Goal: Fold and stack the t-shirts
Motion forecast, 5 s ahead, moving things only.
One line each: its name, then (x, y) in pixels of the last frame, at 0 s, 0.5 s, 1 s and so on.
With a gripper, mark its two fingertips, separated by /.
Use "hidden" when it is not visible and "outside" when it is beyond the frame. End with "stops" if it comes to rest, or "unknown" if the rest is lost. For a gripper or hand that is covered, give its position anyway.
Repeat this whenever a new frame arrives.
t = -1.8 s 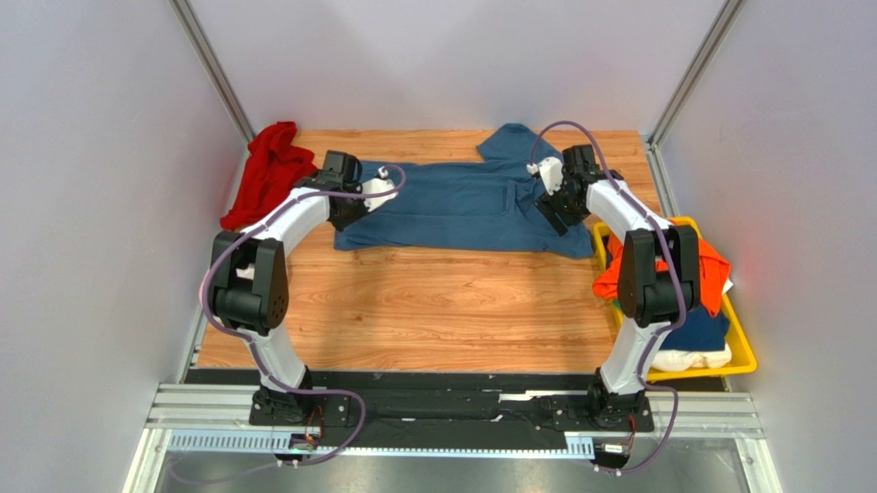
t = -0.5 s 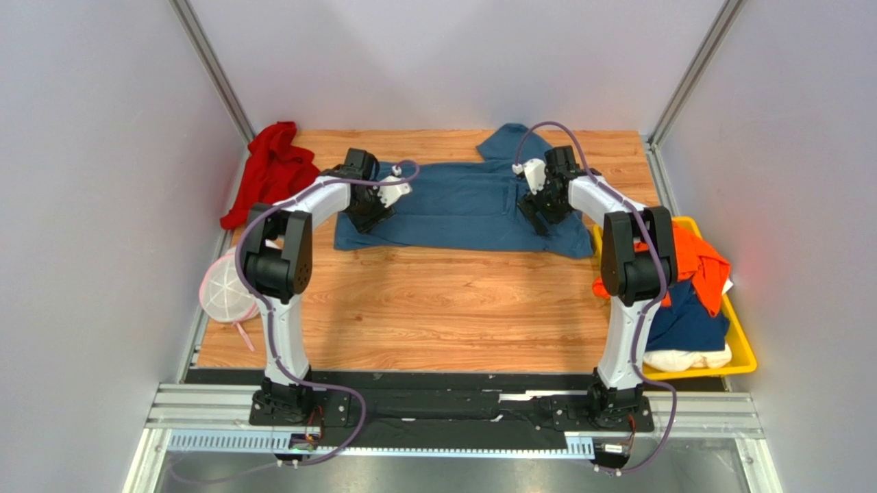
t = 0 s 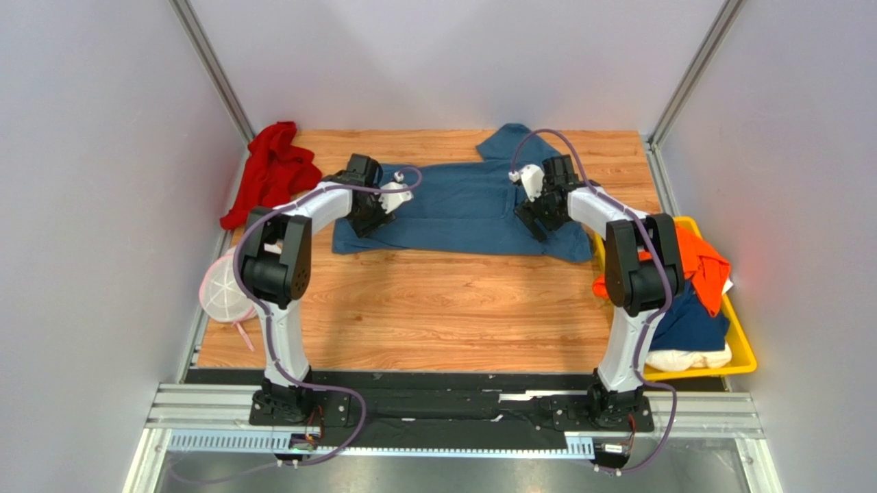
blue t-shirt: (471, 207) (468, 220) (466, 235) (464, 252) (463, 267) (462, 274) stops
robot's left gripper: (358, 219)/(366, 235) (352, 231)/(361, 246) (349, 241)/(358, 258) (343, 261)/(352, 278) (339, 271)/(348, 288) (336, 281)/(345, 299) (345, 229)/(357, 248) (356, 201)/(367, 219) (354, 207)/(365, 223) stops
robot's right gripper: (537, 237)/(559, 217) (532, 251)/(554, 229) (532, 274)/(553, 250) (530, 291)/(550, 266) (528, 310)/(547, 284) (534, 320)/(554, 293) (528, 254)/(554, 228) (515, 178)/(543, 165) (514, 180)/(539, 172) (516, 183)/(539, 176) (519, 184)/(532, 180)

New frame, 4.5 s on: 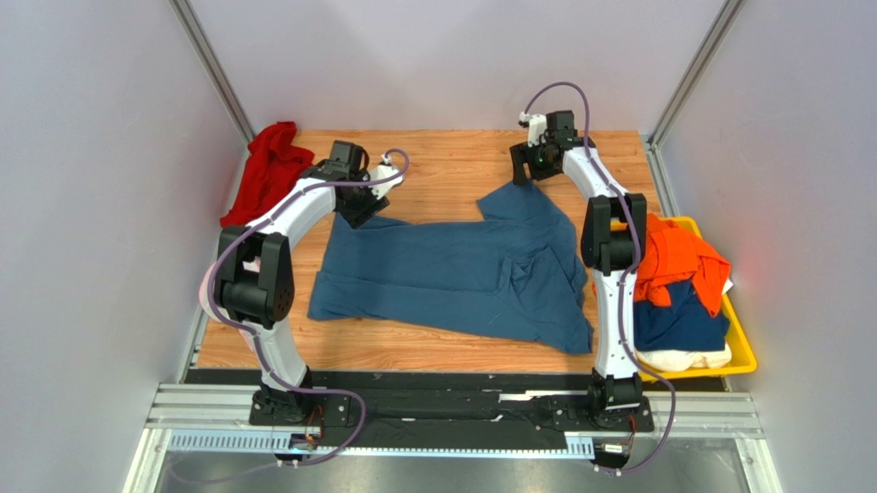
robot's left gripper: (353, 207)/(364, 223) (351, 207)/(361, 223) (345, 199)/(356, 213) (343, 201)/(352, 214) (334, 212)/(342, 223) (337, 204)/(344, 215) (340, 212)/(346, 222) (343, 217)/(343, 217) (340, 221)/(340, 221) (335, 212)/(335, 212) (340, 213)/(340, 213)
robot's right gripper: (516, 183)/(539, 176) (519, 184)/(532, 180) (524, 185)/(524, 185) (529, 192)/(529, 192) (531, 195)/(531, 195) (532, 198)/(532, 198) (533, 198)/(533, 198) (534, 200)/(534, 200) (539, 185)/(539, 185) (543, 212)/(543, 212) (547, 226)/(547, 226)

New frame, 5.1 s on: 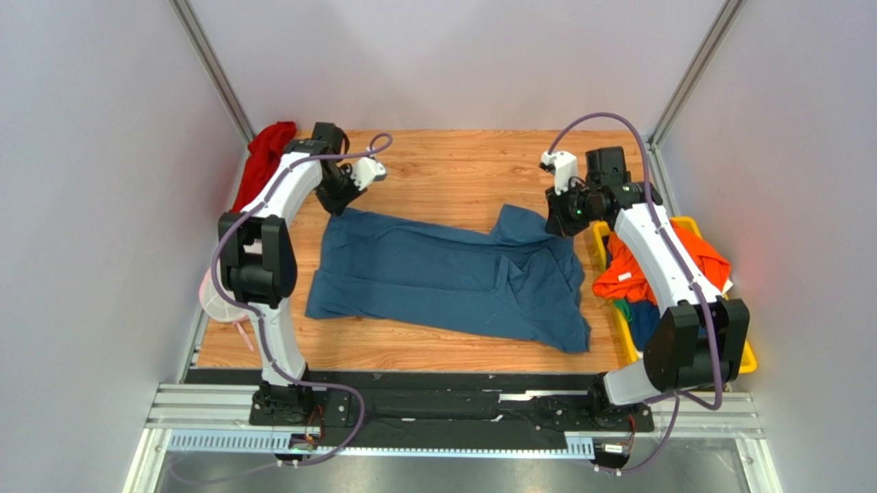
blue t-shirt: (456, 277) (452, 282) (451, 282) (452, 281) (452, 281) (451, 288) (451, 292) stops
robot's left gripper: (339, 214)/(339, 214) (331, 222)/(331, 222) (328, 221)/(328, 221) (328, 221)/(328, 221) (328, 220)/(328, 220) (326, 231)/(326, 231) (326, 243)/(326, 243) (324, 256)/(324, 256) (320, 271)/(322, 273) (327, 277)/(330, 281) (340, 270)/(344, 274)
robot's right gripper: (547, 230)/(547, 230) (549, 257)/(549, 257) (551, 261)/(551, 260) (554, 239)/(554, 239) (557, 234)/(557, 234) (556, 271)/(556, 271) (551, 295)/(552, 295) (551, 300)/(552, 300) (553, 308)/(553, 308) (556, 314)/(556, 314) (558, 318)/(558, 318)

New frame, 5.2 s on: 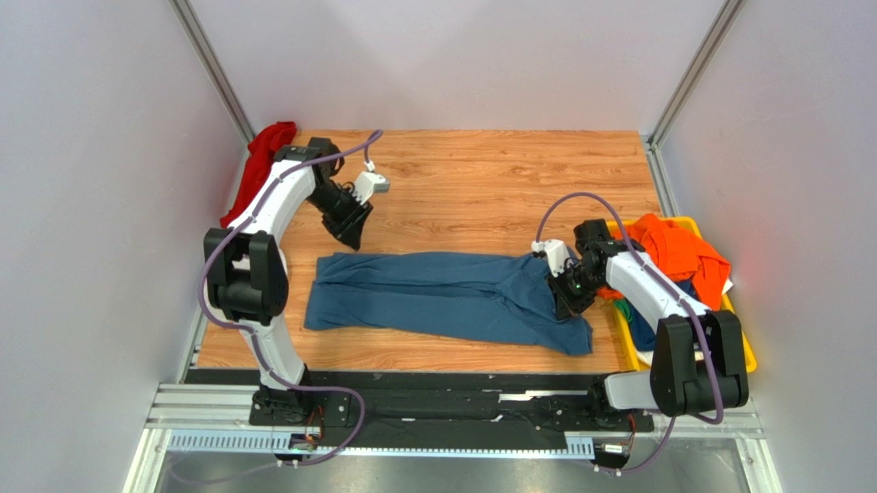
robot's right gripper: (558, 317)/(559, 317) (557, 324)/(566, 316) (545, 285)/(557, 274) (529, 283)/(540, 273) (519, 278)/(530, 268) (514, 281)/(524, 270) (515, 278)/(515, 278) (516, 284)/(517, 283) (514, 314)/(514, 313) (503, 335)/(503, 335) (490, 354)/(494, 338)

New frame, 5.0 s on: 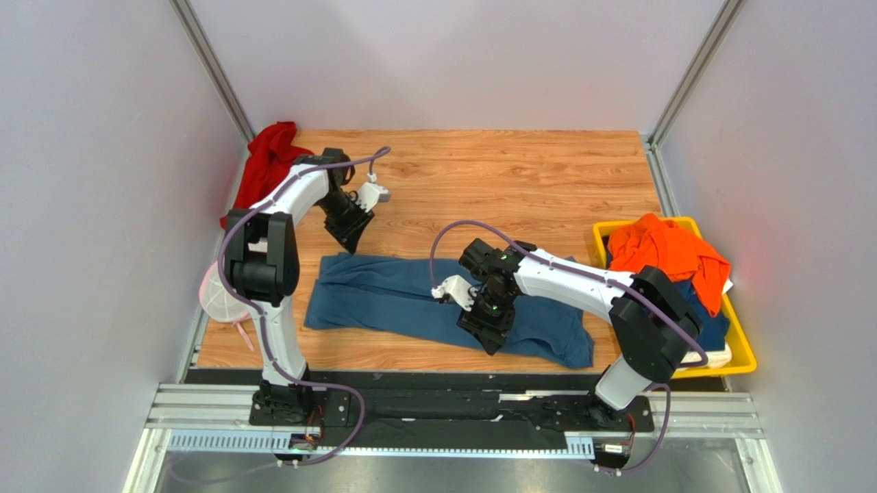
robot's left gripper: (351, 250)/(354, 253) (351, 252)/(354, 255) (350, 259)/(353, 262) (349, 259)/(353, 262) (347, 267)/(350, 270) (344, 261)/(347, 264) (335, 248)/(338, 251) (330, 234)/(332, 236) (346, 216)/(349, 220) (374, 241)/(380, 250) (382, 245)/(391, 261)
robot's right gripper: (490, 354)/(494, 339) (496, 330)/(504, 307) (528, 289)/(544, 271) (549, 289)/(565, 274) (555, 292)/(571, 279) stops

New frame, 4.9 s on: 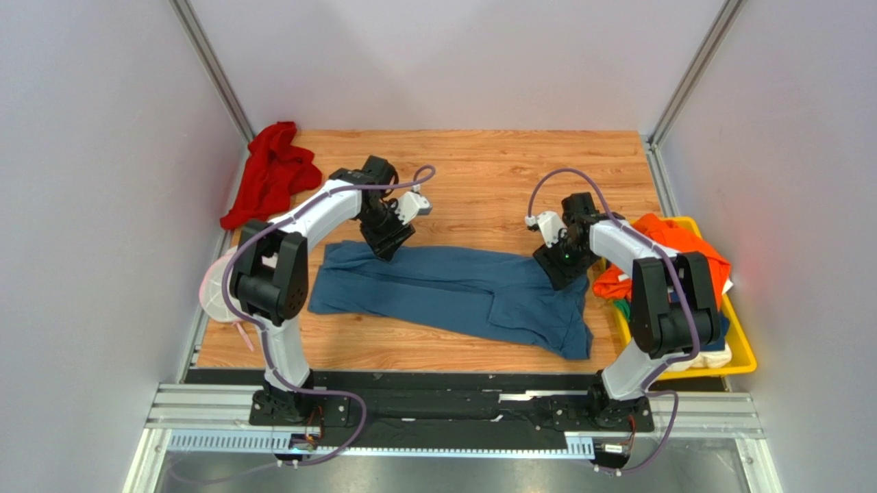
robot's left gripper: (382, 246)/(390, 260) (383, 245)/(392, 260) (382, 247)/(391, 261) (379, 263)/(387, 275) (372, 273)/(379, 286) (363, 264)/(370, 277) (359, 250)/(367, 264) (358, 254)/(366, 270) (356, 280)/(361, 296) stops
robot's right gripper: (556, 287)/(572, 274) (556, 288)/(572, 275) (556, 288)/(572, 275) (556, 288)/(572, 275) (556, 288)/(571, 275) (556, 273)/(571, 260) (556, 266)/(573, 253) (545, 263)/(564, 246) (524, 290)/(544, 267) (524, 300)/(543, 277) (523, 289)/(542, 268)

